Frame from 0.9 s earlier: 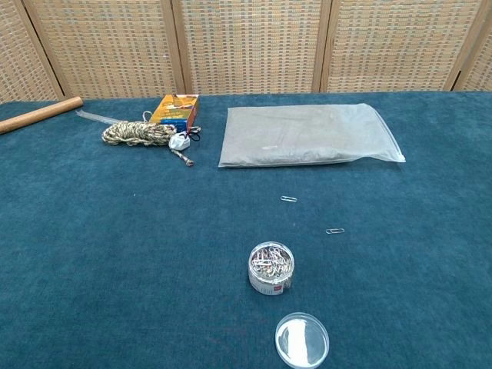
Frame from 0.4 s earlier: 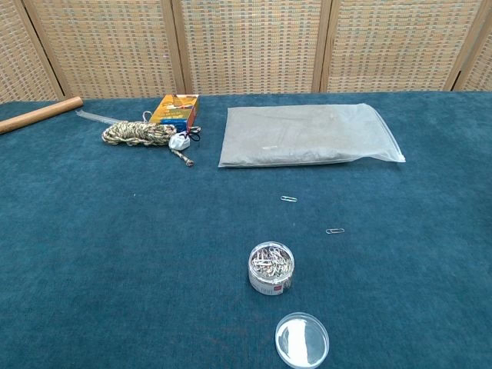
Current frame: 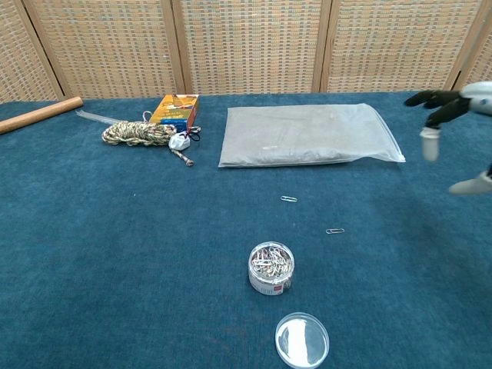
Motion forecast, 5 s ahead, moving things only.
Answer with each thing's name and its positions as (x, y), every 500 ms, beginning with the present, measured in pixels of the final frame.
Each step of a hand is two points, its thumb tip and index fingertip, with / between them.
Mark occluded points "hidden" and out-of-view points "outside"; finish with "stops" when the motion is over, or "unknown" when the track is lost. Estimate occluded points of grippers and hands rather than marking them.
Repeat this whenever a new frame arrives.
silver paper clip: (335, 231) (335, 231) (335, 231) (335, 231) (336, 232) (336, 230) (324, 223) (282, 224) (261, 248) (260, 249) (265, 257)
robot hand: (451, 190)/(430, 159) (378, 208)/(366, 191) (333, 222)/(325, 208) (325, 232)/(317, 220) (329, 236)/(325, 227) (331, 235)/(333, 230) (319, 229)/(322, 224) (277, 231)/(281, 224) (257, 254)/(260, 248) (256, 256)/(259, 249) (258, 258)/(244, 241)

